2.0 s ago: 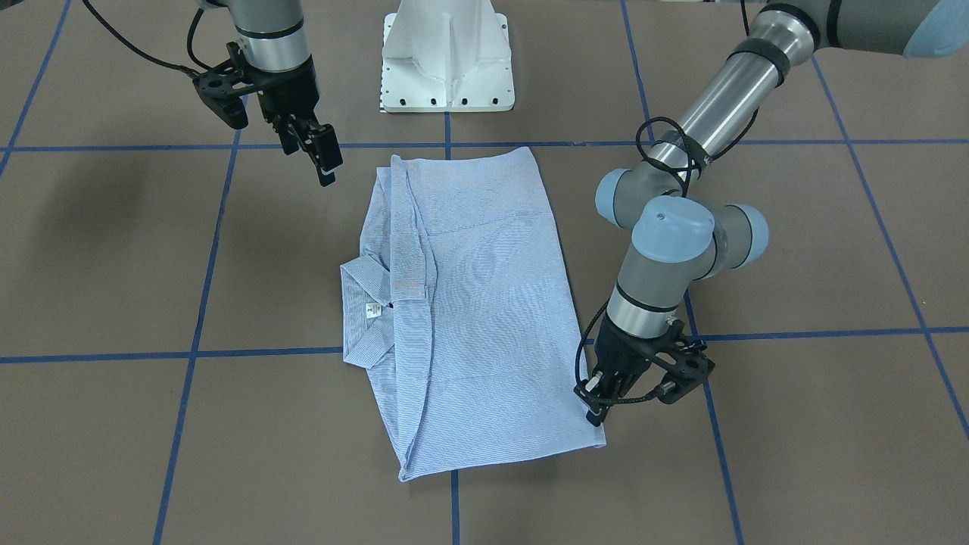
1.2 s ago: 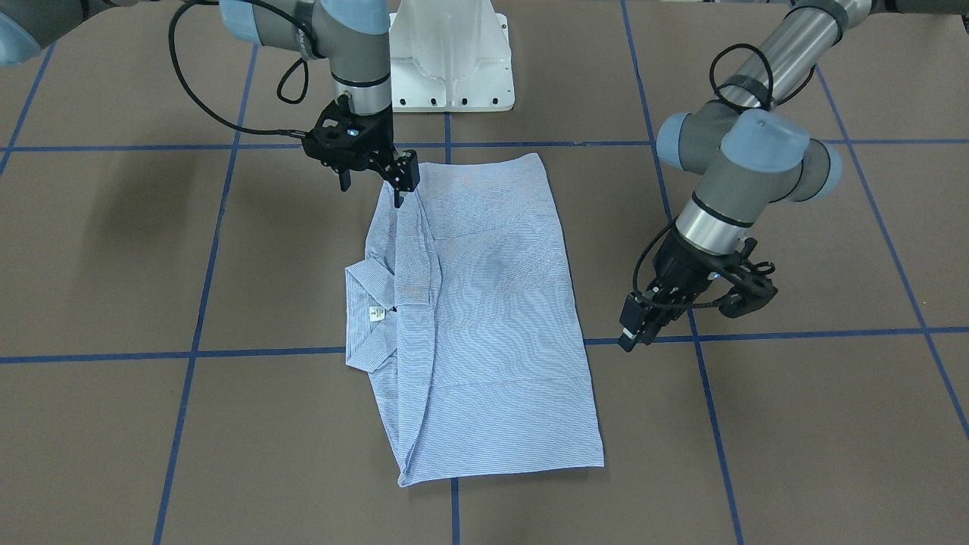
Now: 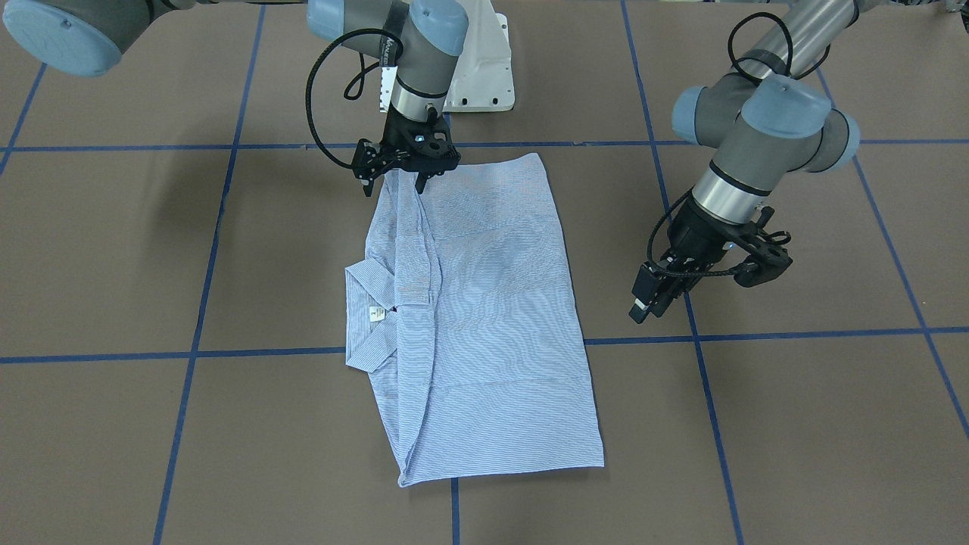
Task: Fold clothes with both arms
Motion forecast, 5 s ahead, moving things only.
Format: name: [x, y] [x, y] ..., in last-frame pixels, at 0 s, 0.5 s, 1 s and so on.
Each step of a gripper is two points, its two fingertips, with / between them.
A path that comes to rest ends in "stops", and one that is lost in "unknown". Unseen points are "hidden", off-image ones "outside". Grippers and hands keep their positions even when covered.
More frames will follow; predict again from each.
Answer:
robot's left gripper: [653, 315]/[635, 321] [653, 315]/[635, 321] [653, 315]/[635, 321] [653, 314]/[635, 320] [651, 313]/[633, 319] [650, 311]/[632, 316] [652, 306]/[634, 311] [661, 282]/[643, 285] stops
robot's right gripper: [417, 192]/[369, 195] [422, 190]/[377, 193] [419, 193]/[374, 196] [414, 195]/[370, 197] [388, 196]/[341, 198] [360, 188]/[311, 190] [382, 200]/[331, 202] [428, 238]/[379, 242] [425, 254]/[376, 258] [397, 267]/[348, 272] [356, 274]/[302, 281]

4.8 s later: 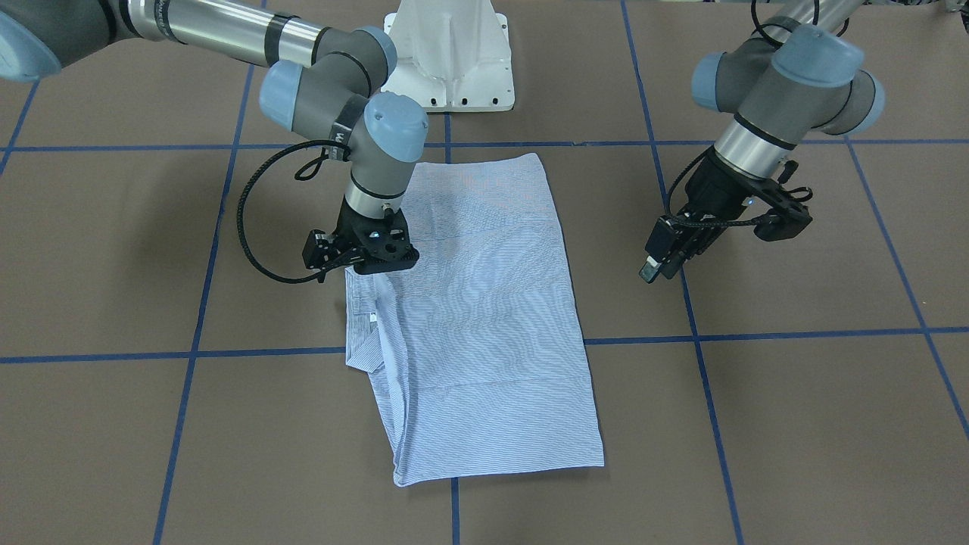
robot's left gripper: [663, 277]/[645, 280] [663, 276]/[644, 280] [663, 276]/[644, 280] [662, 276]/[644, 280] [663, 277]/[645, 280] [663, 277]/[645, 280] [663, 276]/[645, 280] [663, 276]/[645, 279] [662, 275]/[644, 279] [659, 272]/[641, 275] [621, 232]/[607, 237]
robot's right gripper: [375, 273]/[323, 279] [353, 268]/[299, 273] [399, 225]/[347, 216] [411, 207]/[377, 184] [402, 201]/[380, 173] [401, 196]/[381, 167] [398, 193]/[380, 166] [397, 191]/[382, 169] [391, 182]/[390, 181] [396, 178]/[395, 177] [392, 173]/[391, 172]

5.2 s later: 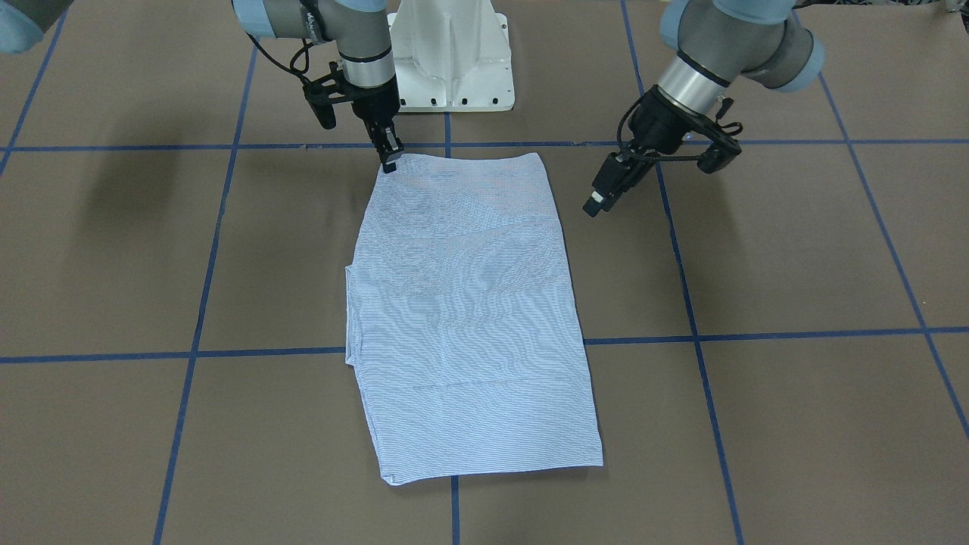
light blue striped shirt: [471, 322] [470, 322] [470, 321] [469, 321] [469, 319] [460, 289] [450, 257] [450, 263] [451, 295] [456, 316] [452, 335]
robot's left gripper: [599, 209]/[586, 214] [562, 177]/[549, 184] [550, 167]/[536, 174] [543, 162]/[529, 170] [531, 160]/[530, 161] [526, 147]/[526, 147] [518, 95]/[518, 95] [535, 117]/[535, 117] [543, 190]/[543, 190] [557, 287]/[557, 287] [566, 369]/[565, 370]
robot's right gripper: [390, 172]/[389, 171] [390, 171]/[389, 170] [389, 171]/[389, 170] [390, 170]/[389, 169] [390, 169]/[390, 168] [388, 162]/[388, 161] [370, 108]/[370, 107] [355, 141]/[355, 139] [363, 223]/[362, 221] [367, 318]/[366, 316] [375, 390]/[373, 388]

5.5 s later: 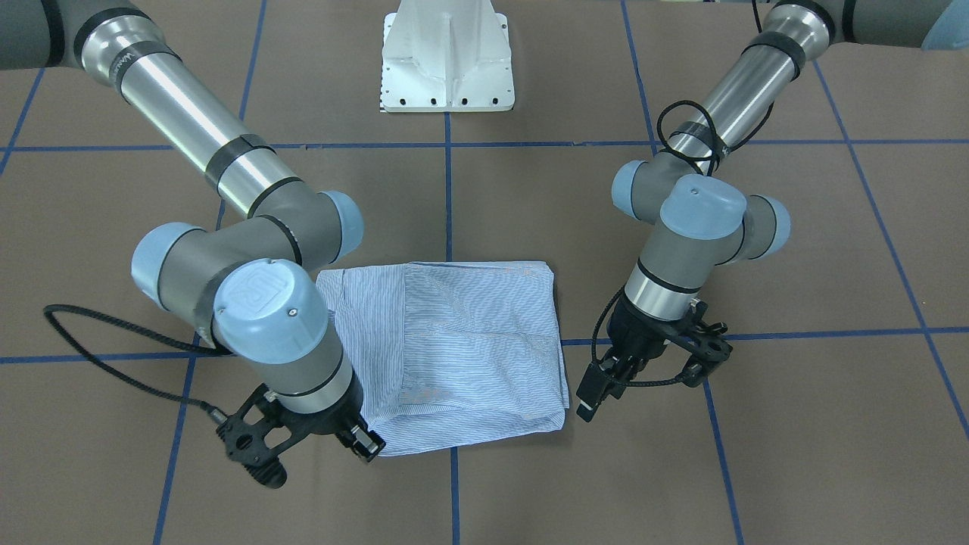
robot's left gripper: [609, 398]/[584, 416] [662, 380]/[623, 396] [803, 345]/[750, 335] [959, 303]/[899, 282] outside outside outside outside outside/[963, 185] outside outside
robot's right gripper: [364, 449]/[347, 432] [264, 481]/[211, 445] [56, 422]/outside outside outside outside outside outside outside outside outside

